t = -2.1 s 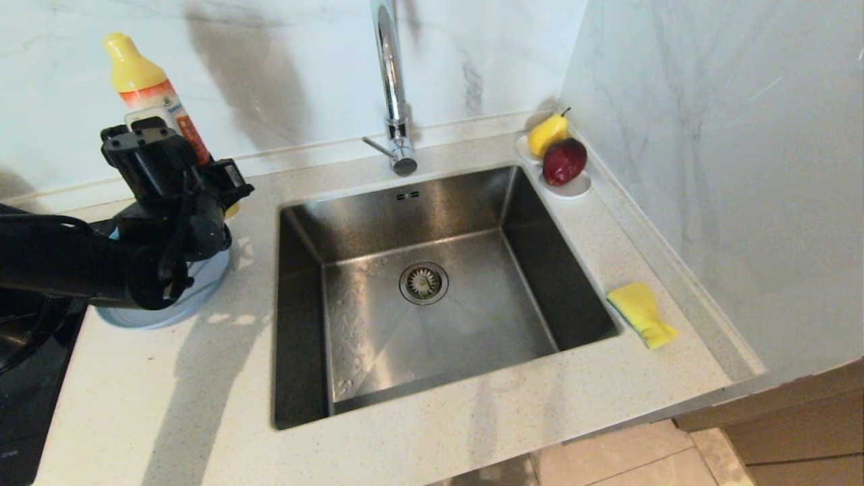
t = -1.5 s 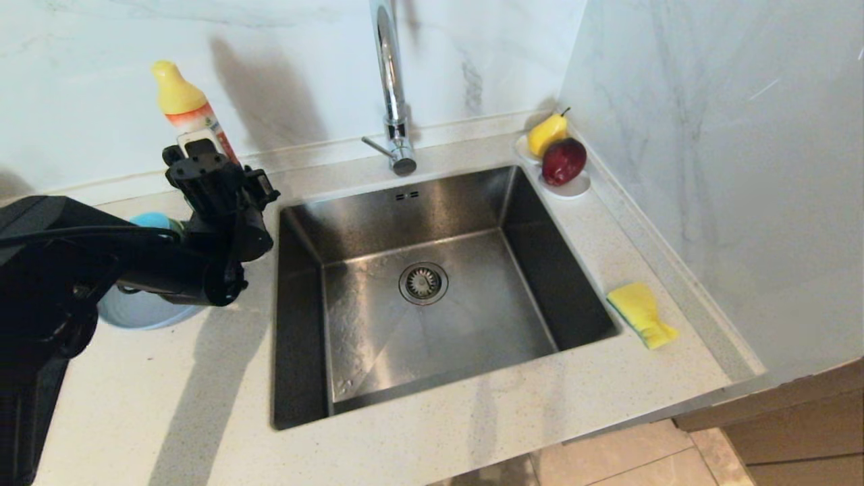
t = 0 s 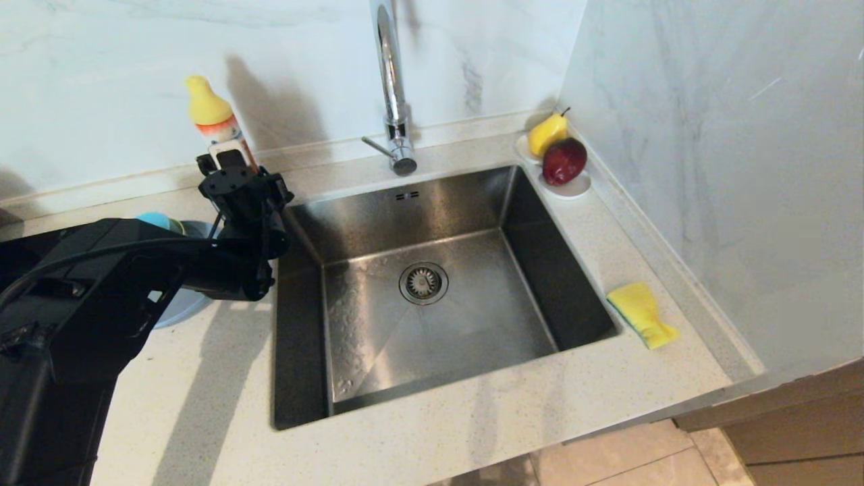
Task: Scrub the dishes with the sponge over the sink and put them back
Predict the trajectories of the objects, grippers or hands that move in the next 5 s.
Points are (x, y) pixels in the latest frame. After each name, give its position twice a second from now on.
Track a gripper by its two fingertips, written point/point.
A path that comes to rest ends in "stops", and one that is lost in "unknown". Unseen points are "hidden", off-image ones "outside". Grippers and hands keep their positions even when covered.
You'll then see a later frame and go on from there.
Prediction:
robot's left gripper: (229, 176)/(257, 169) (225, 177)/(253, 170) (217, 177)/(249, 168) (200, 171)/(250, 156) (166, 133)/(229, 114) (87, 59)/(170, 34) outside outside outside (53, 291)/(53, 291) (248, 192)/(248, 191)

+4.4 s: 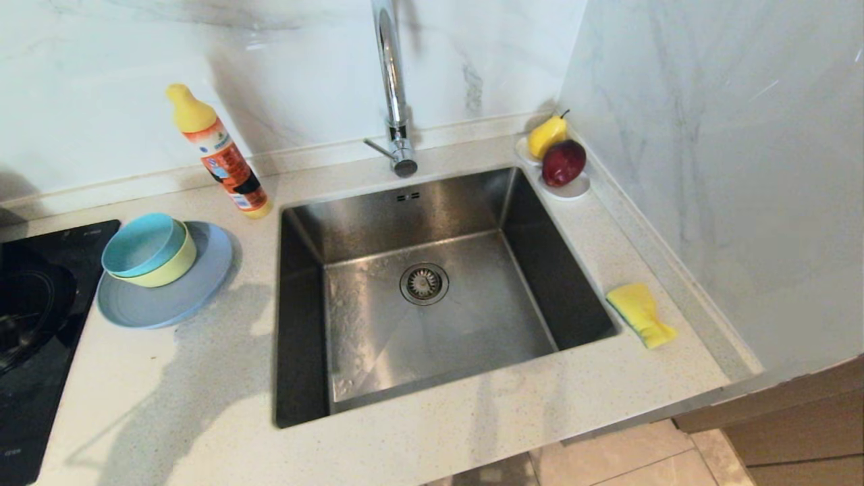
robot's left gripper: (3, 332)/(3, 332) (221, 199)/(222, 199) (308, 164)/(309, 163) (333, 149)/(333, 148) (343, 152)/(344, 151) (348, 145)/(349, 145) (352, 137)/(352, 137) (355, 136)/(355, 135) (357, 140)/(357, 139) (365, 143)/(365, 143) (370, 146)/(370, 145)

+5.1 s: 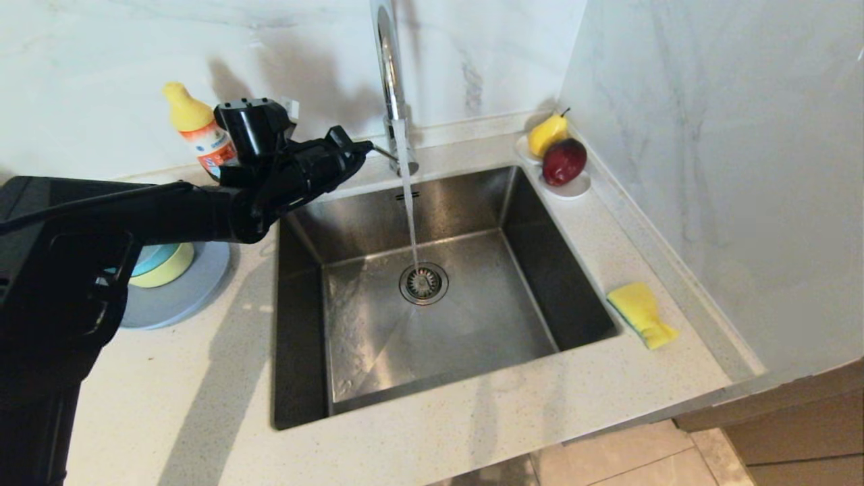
robot's left gripper: (370, 146)/(370, 146) (366, 139)/(367, 139) (357, 125)/(357, 124) (313, 105)/(314, 105) (187, 118)/(188, 117) outside outside outside outside outside outside

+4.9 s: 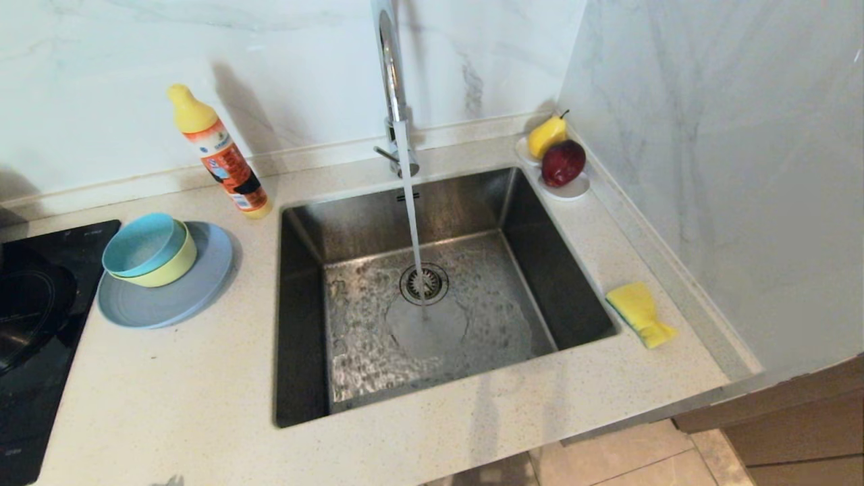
robot's right gripper: outside outside outside outside outside (749, 354)/(750, 353) (704, 358)/(709, 357) (663, 367)/(705, 351) (642, 370)/(694, 347) (626, 357)/(681, 332) (622, 355)/(677, 329)

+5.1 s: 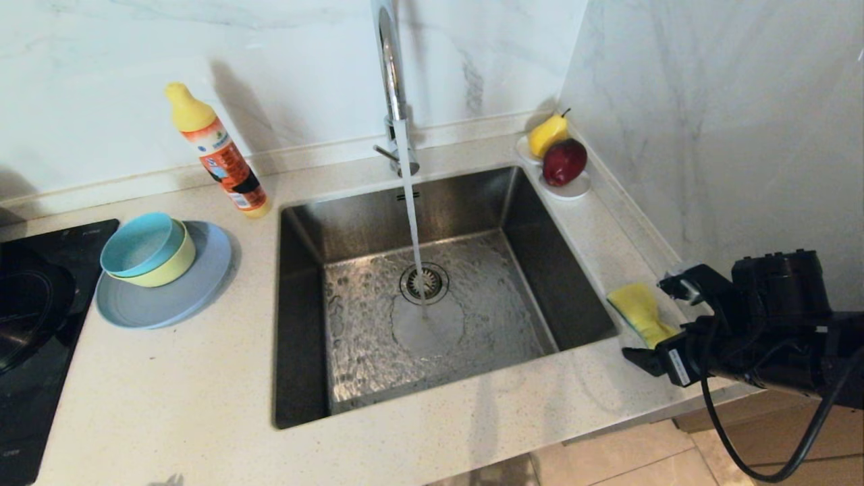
yellow sponge: (641, 315) (643, 313) (652, 313) (654, 312) (641, 307) (599, 312) (562, 320) (543, 328) (537, 333) (542, 330) (543, 327)
robot's right gripper: (620, 354)/(675, 328) (628, 339)/(657, 326) (651, 332)/(653, 331) (662, 329)/(664, 328) (647, 328)/(649, 327) (604, 333)/(606, 331) (564, 351)/(565, 350) (543, 354)/(545, 353) (543, 360)/(545, 359) (547, 361)/(548, 359) (552, 353)/(554, 351)

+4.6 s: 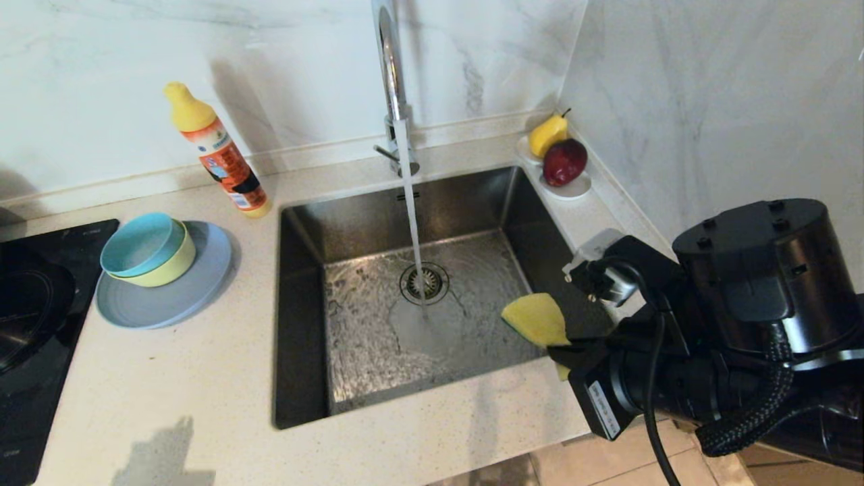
teal bowl: (140, 246) (140, 246) (140, 246) (140, 246) (140, 246) (140, 246) (140, 246) (140, 246) (140, 246) (146, 228) (146, 219)
pale yellow bowl: (151, 255) (151, 255) (151, 255) (151, 255) (151, 255) (151, 255) (151, 255) (151, 255) (151, 255) (155, 237) (156, 227)
blue plate: (163, 275) (163, 275) (163, 275) (163, 275) (163, 275) (163, 275) (163, 275) (163, 275) (163, 275) (167, 255) (170, 242)
robot's left gripper: outside outside (45, 203)/(46, 203) (99, 216)/(101, 215) (127, 226)/(135, 225) (126, 231)/(171, 219) (142, 225)/(195, 209) (154, 224)/(208, 208) (159, 226)/(213, 210) (172, 225)/(195, 218) (175, 215)/(176, 214)

